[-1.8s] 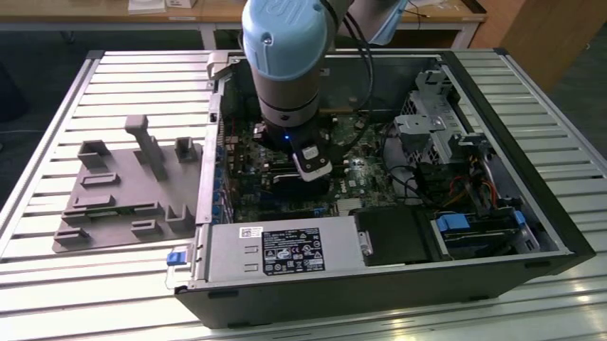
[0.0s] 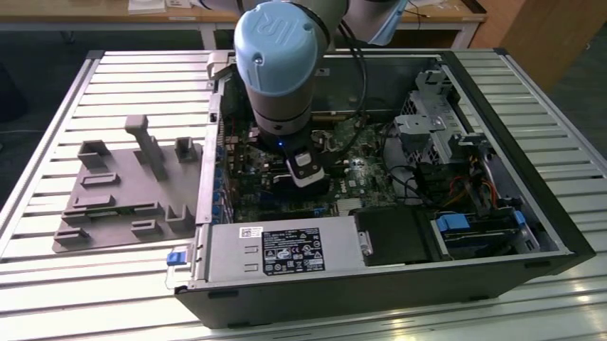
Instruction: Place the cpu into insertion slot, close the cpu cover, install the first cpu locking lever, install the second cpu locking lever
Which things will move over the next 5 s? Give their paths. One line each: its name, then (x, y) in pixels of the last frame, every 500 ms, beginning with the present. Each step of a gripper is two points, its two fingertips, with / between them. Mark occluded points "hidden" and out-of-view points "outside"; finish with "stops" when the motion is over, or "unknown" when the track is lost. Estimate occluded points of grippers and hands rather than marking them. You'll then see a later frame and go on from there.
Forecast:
gripper: (289, 162)/(289, 162) (289, 162)/(289, 162) (289, 162)/(289, 162) (289, 160)/(289, 160) (289, 157)/(289, 157) (289, 152)/(289, 152) (290, 150)/(289, 150) (293, 151)/(292, 151) (299, 151)/(299, 151) (305, 152)/(304, 152) (308, 153)/(308, 153)

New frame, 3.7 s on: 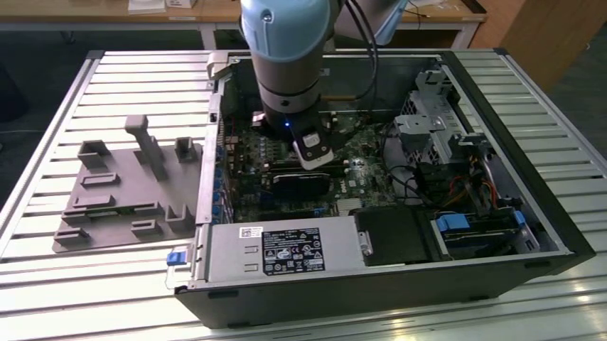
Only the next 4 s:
gripper: (295, 151)/(295, 151) (302, 151)/(302, 151) (306, 152)/(306, 152) (309, 152)/(309, 152) (311, 150)/(311, 150) (313, 148)/(312, 148) (312, 144)/(312, 144) stops

